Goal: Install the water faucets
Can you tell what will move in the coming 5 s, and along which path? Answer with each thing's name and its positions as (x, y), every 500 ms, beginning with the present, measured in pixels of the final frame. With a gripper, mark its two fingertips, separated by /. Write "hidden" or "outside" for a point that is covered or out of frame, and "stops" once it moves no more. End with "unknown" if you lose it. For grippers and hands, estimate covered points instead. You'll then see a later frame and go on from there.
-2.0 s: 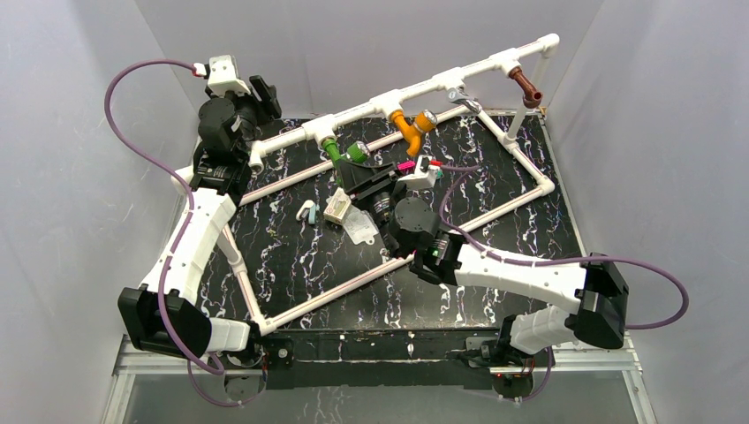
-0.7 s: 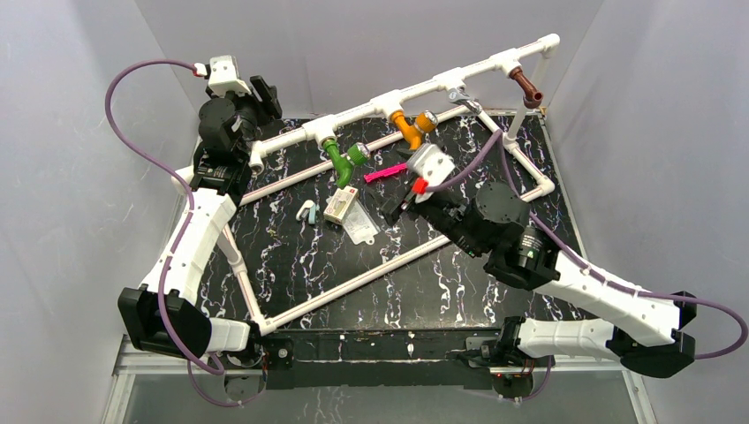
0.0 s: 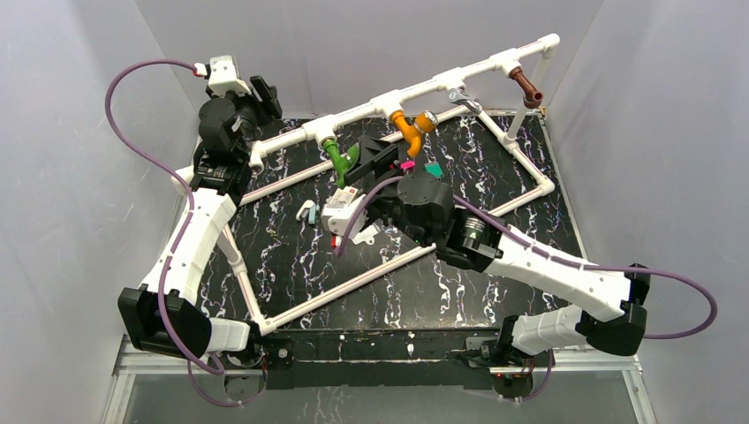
robot's right gripper: (363, 173)/(359, 140) (347, 174)/(334, 147) (344, 167)/(339, 154) (340, 164)/(342, 153) (327, 164)/(339, 157) (326, 158)/(334, 160) (327, 153)/(329, 160) (325, 145)/(328, 163) (347, 162)/(354, 182) (365, 182)/(390, 184) (366, 171)/(397, 133)

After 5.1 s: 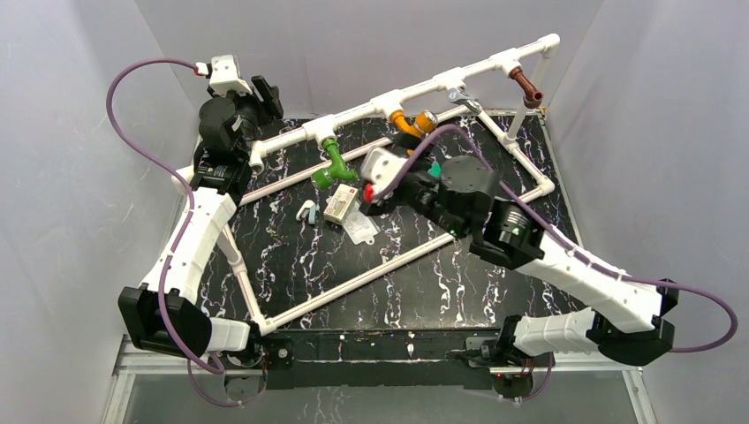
robot's right gripper: (361, 178)/(384, 135) (351, 184)/(343, 151) (336, 175)/(326, 152) (334, 166)/(333, 159) (329, 167)/(337, 157) (328, 167)/(342, 165) (335, 157)/(337, 164) (339, 152)/(344, 172) (364, 182)/(386, 189) (359, 187)/(388, 155) (344, 193)/(347, 156)

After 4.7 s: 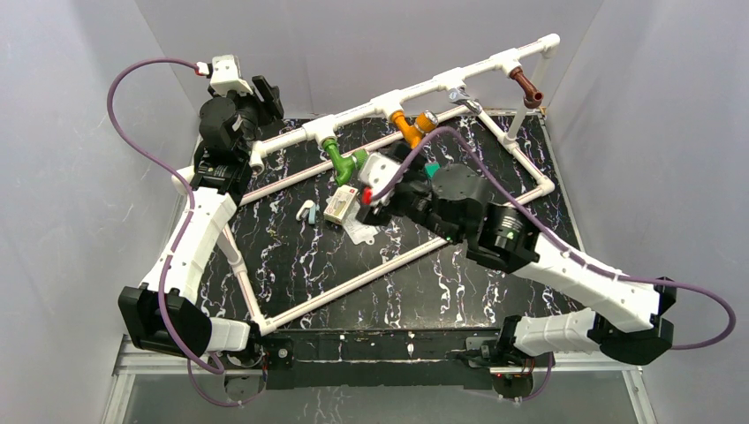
robot's right gripper: (356, 193)/(377, 152) (340, 183)/(339, 151) (342, 165)/(343, 141) (340, 161)/(345, 151) (329, 164)/(341, 159) (329, 164)/(335, 167) (329, 159)/(330, 166) (351, 158)/(353, 176) (356, 168)/(381, 169) (359, 176)/(387, 142) (356, 181)/(358, 145)

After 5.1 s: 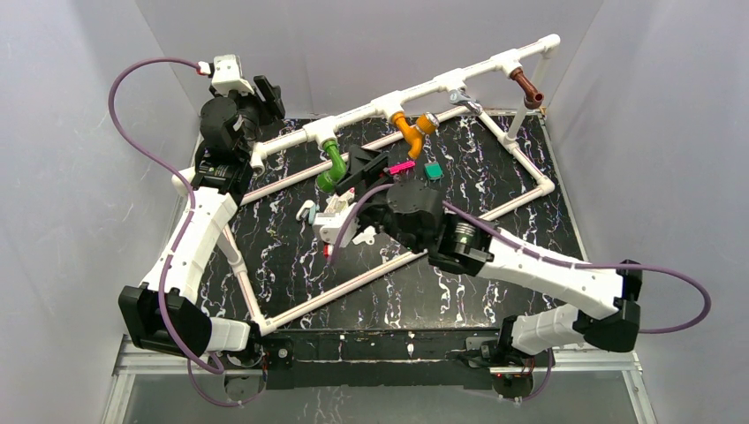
robot's right gripper: (354, 180)/(349, 149) (342, 178)/(330, 159) (336, 167)/(335, 159) (330, 167)/(341, 160) (338, 164)/(344, 168) (335, 161)/(340, 176) (352, 169)/(367, 183) (353, 193)/(384, 171) (351, 195)/(363, 156) (340, 180)/(335, 155) (344, 160)/(343, 153)

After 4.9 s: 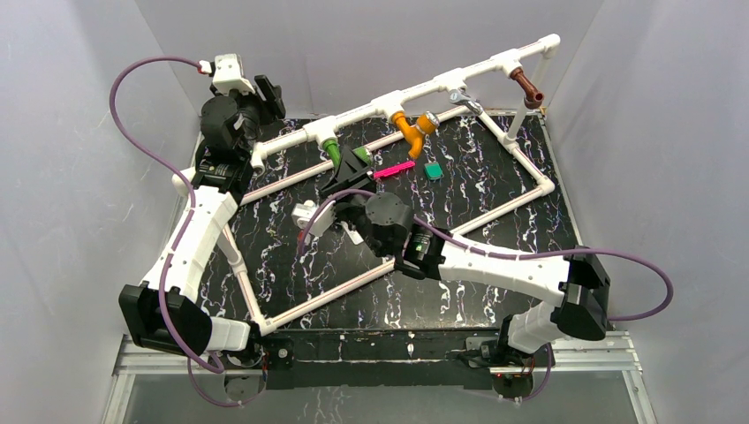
green faucet: (345, 162) (343, 165) (337, 167) (333, 166) stops
robot's right gripper: (344, 160)/(343, 150) (337, 164)/(343, 155) (326, 166)/(338, 164) (325, 161)/(328, 167) (327, 159)/(335, 176) (342, 181)/(363, 189) (353, 180)/(385, 152) (354, 185)/(366, 146) (336, 183)/(330, 157) (331, 169)/(329, 160) (330, 175)/(341, 162)

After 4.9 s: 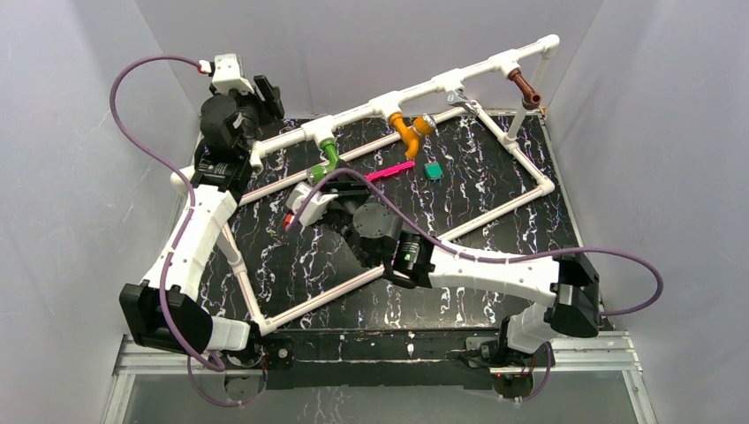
robot's left gripper: (260, 98)/(281, 96) (261, 98)/(282, 96) (261, 98)/(282, 96) (261, 98)/(282, 96) (261, 98)/(282, 96) (259, 97)/(280, 95) (258, 97)/(279, 95) (263, 97)/(284, 95) (269, 100)/(293, 97) (268, 80)/(295, 74) (258, 94)/(282, 91)
robot's right gripper: (330, 174)/(339, 161) (328, 161)/(328, 161) (325, 165)/(353, 151) (332, 188)/(352, 150) (326, 179)/(326, 151) (332, 156)/(332, 148) (333, 159)/(336, 148) (328, 189)/(349, 151) (365, 216)/(395, 181) (401, 231)/(434, 213) (450, 207)/(483, 205)

